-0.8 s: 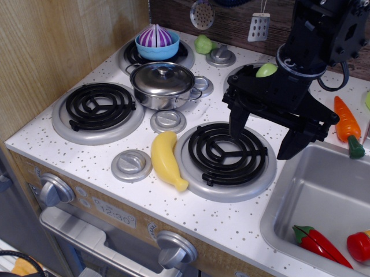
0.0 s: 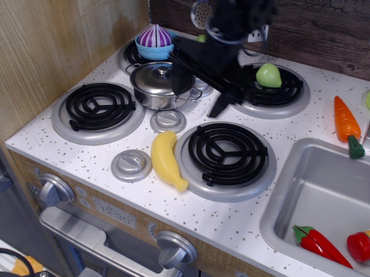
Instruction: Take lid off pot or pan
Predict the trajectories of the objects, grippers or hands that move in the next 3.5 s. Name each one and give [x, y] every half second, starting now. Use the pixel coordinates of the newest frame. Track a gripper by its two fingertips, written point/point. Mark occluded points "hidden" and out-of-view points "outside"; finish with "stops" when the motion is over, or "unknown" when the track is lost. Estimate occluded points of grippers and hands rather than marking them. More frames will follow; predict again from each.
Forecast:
steel pot lid: [162, 78] [162, 78] [162, 78] [161, 78] [160, 78] [143, 62] [105, 80] [90, 103]
black robot gripper: [178, 94]/[212, 117] [165, 81]/[193, 102] [152, 67]/[174, 87] [153, 66]/[166, 80] [158, 72]/[163, 78] [144, 58]/[148, 65] [104, 75]/[109, 82] [88, 97]/[93, 104]

